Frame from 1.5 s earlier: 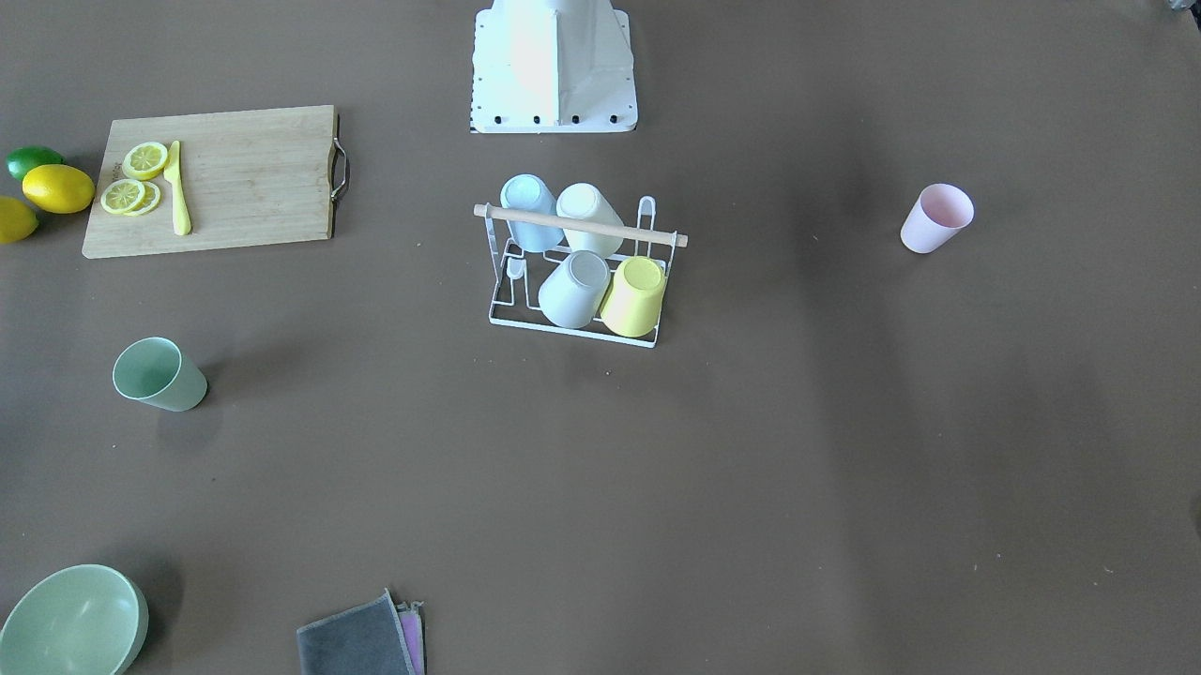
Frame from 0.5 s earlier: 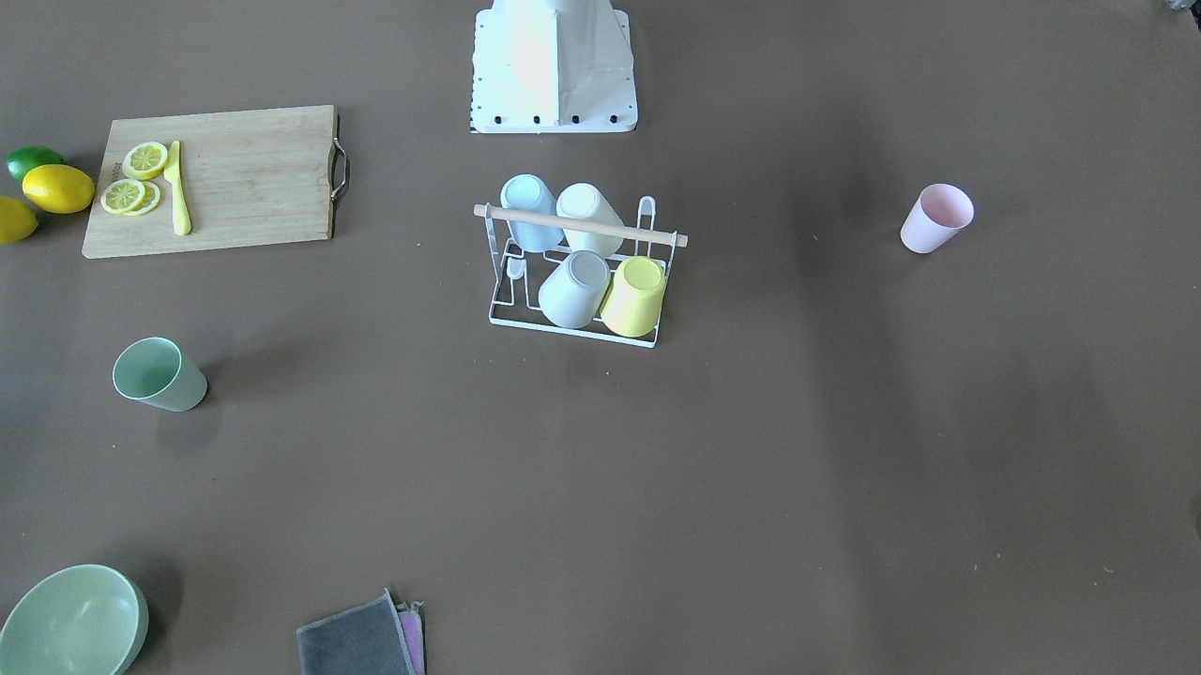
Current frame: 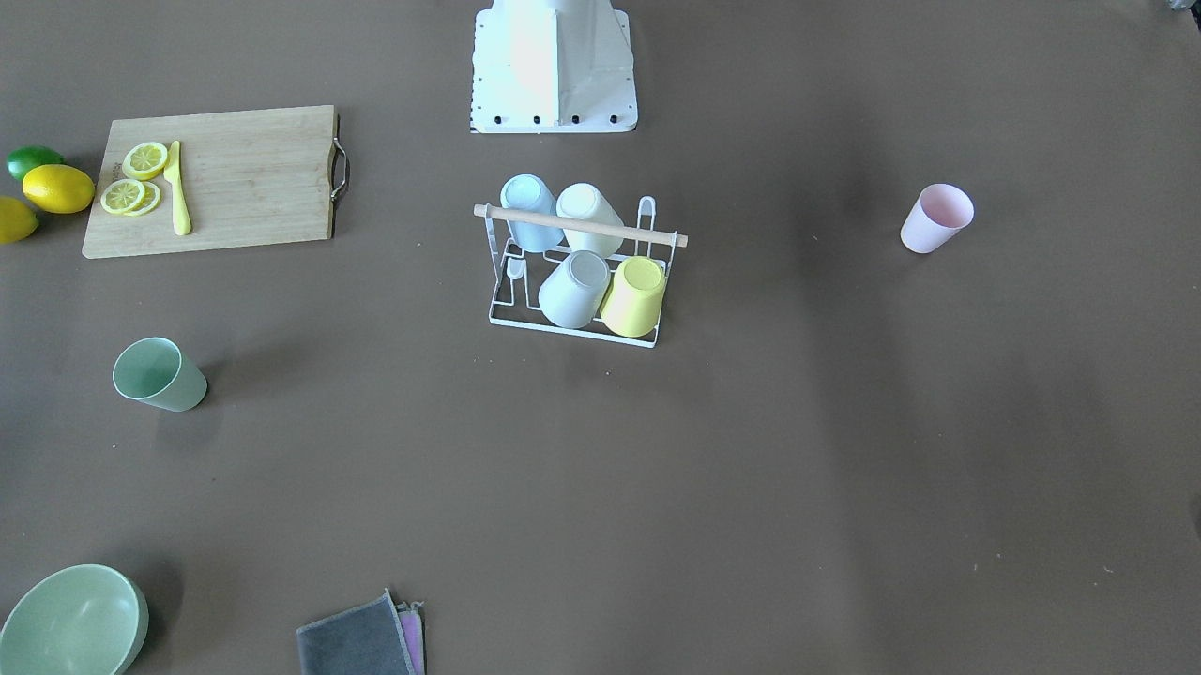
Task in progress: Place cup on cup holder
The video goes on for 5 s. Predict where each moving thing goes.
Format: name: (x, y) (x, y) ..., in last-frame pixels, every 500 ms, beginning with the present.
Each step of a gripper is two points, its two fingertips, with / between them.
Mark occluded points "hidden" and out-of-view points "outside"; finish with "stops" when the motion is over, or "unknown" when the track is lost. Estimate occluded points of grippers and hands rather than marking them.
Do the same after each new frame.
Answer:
robot's left gripper: outside outside outside outside outside outside/(1177, 257) outside/(1125, 277) (1148, 288)/(1073, 269) (1088, 257)/(1014, 241) (1036, 245)/(965, 225) (983, 250)/(922, 219)
robot's right gripper: outside outside outside outside outside (52, 289)/outside (154, 341)/(67, 375) (207, 400)/(128, 441) (221, 389)/(148, 437) (208, 389)/(140, 441) (224, 395)/(160, 446)

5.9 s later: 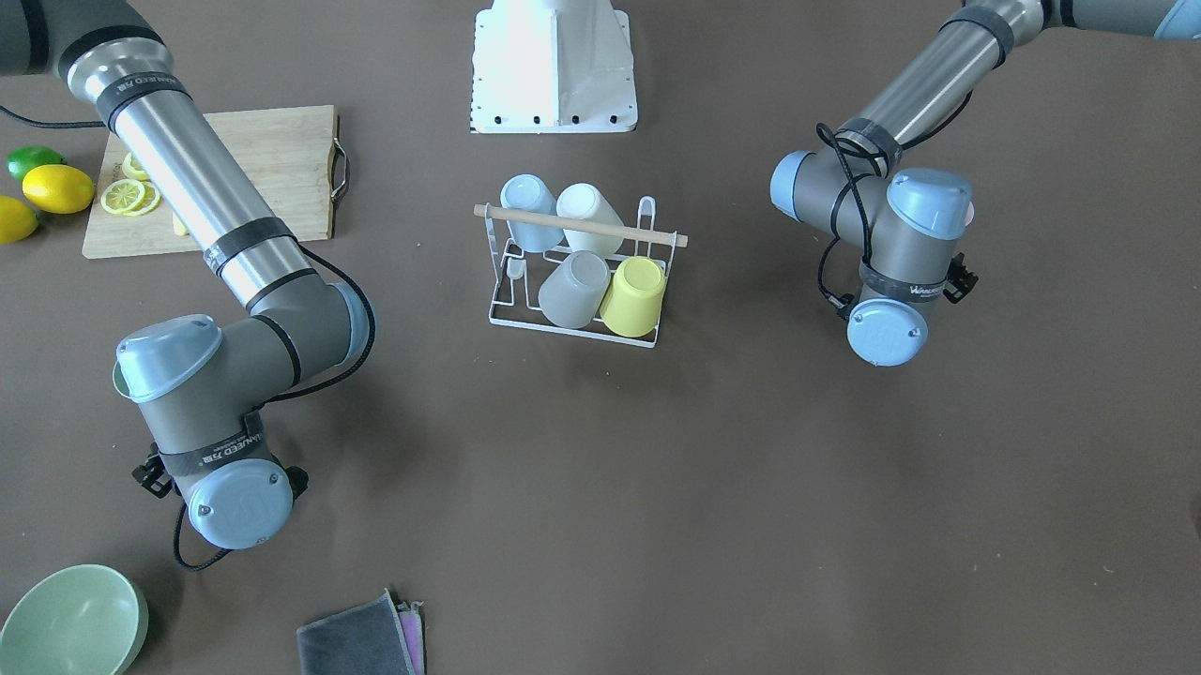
pink cup: (936, 217) (936, 217) (936, 217) (936, 217) hidden hidden hidden (835, 180) (804, 177) (752, 171) (698, 152)
mint green cup: (159, 375) (159, 375) (159, 375) (159, 375) (159, 375) (159, 375) (147, 376) (136, 377) hidden hidden (206, 474)
robot's left gripper: (955, 255)/(906, 217) (956, 232)/(906, 197) (970, 218)/(919, 184) (975, 217)/(924, 183) (978, 210)/(938, 183) (964, 206)/(929, 180) (934, 201)/(898, 173) (871, 213)/(834, 182) (828, 206)/(788, 168) (760, 208)/(717, 175) (704, 185)/(663, 156)
robot's right gripper: (220, 394)/(161, 445) (217, 383)/(160, 435) (218, 367)/(163, 419) (214, 363)/(160, 415) (202, 361)/(149, 415) (195, 358)/(142, 412) (182, 354)/(130, 406) (167, 357)/(125, 398) (160, 363)/(111, 406) (204, 387)/(152, 435) (237, 436)/(182, 489)

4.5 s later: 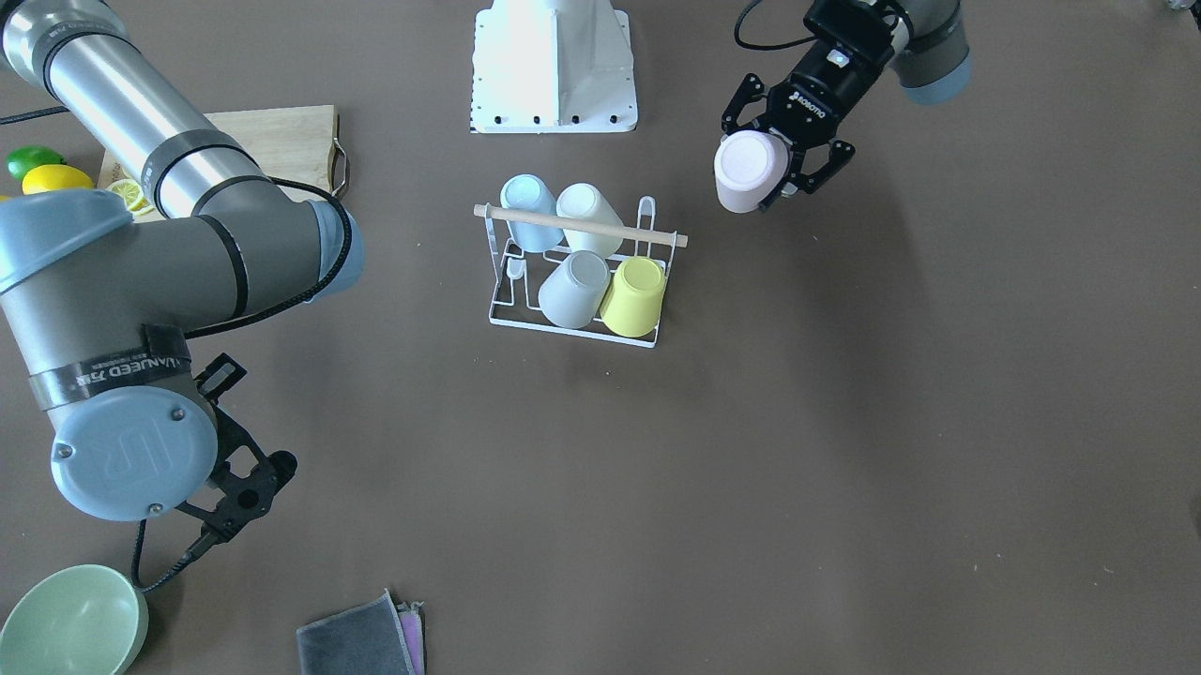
pink cup: (751, 171) (696, 152) (674, 158) (655, 167) (652, 169) (650, 171) (649, 174) (654, 179) (658, 184) (655, 197) (652, 209)
mint green cup: hidden (206, 474) (224, 461) (244, 446) (334, 403) (425, 359) (498, 320) (517, 294) (535, 270) (531, 264) (527, 257)
robot's left gripper: (757, 207)/(715, 175) (703, 185)/(662, 156) (681, 199)/(639, 172) (667, 201)/(626, 174) (659, 206)/(618, 179) (656, 211)/(616, 184) (658, 207)/(618, 179) (665, 212)/(626, 184) (668, 221)/(629, 194) (673, 225)/(626, 193) (679, 225)/(623, 187)
robot's right gripper: (206, 389)/(154, 437) (237, 436)/(182, 490) (249, 433)/(193, 493) (288, 425)/(233, 489) (415, 394)/(370, 456) (495, 349)/(456, 409) (541, 292)/(511, 350) (562, 261)/(537, 317) (564, 253)/(541, 307) (559, 242)/(537, 296) (558, 239)/(537, 293)

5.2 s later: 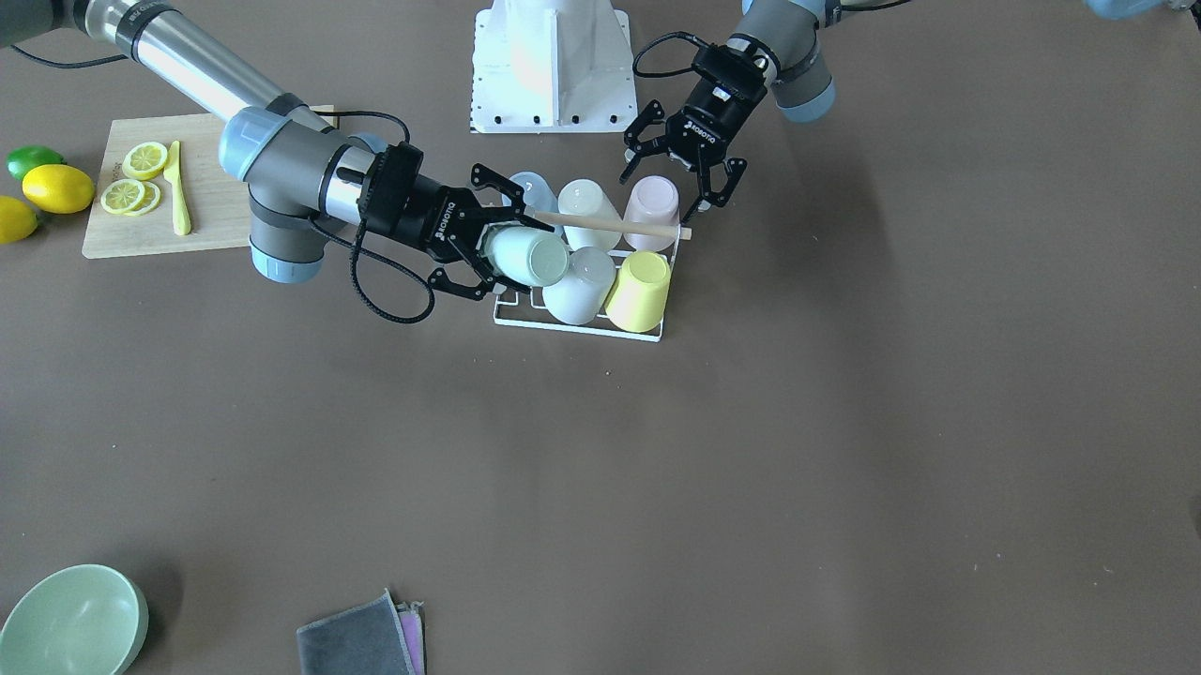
robot's left gripper: (681, 222)/(625, 184) (735, 192)/(678, 154) (784, 167)/(730, 132) (901, 210)/(841, 187) (1091, 215)/(1023, 222) outside/(1166, 223) outside outside outside outside outside
robot's right gripper: (555, 239)/(534, 292) (550, 240)/(529, 293) (546, 231)/(514, 303) (518, 278)/(474, 348) (455, 379)/(388, 431) (368, 434)/(286, 466) (237, 405)/(146, 420) (86, 331)/outside outside outside outside

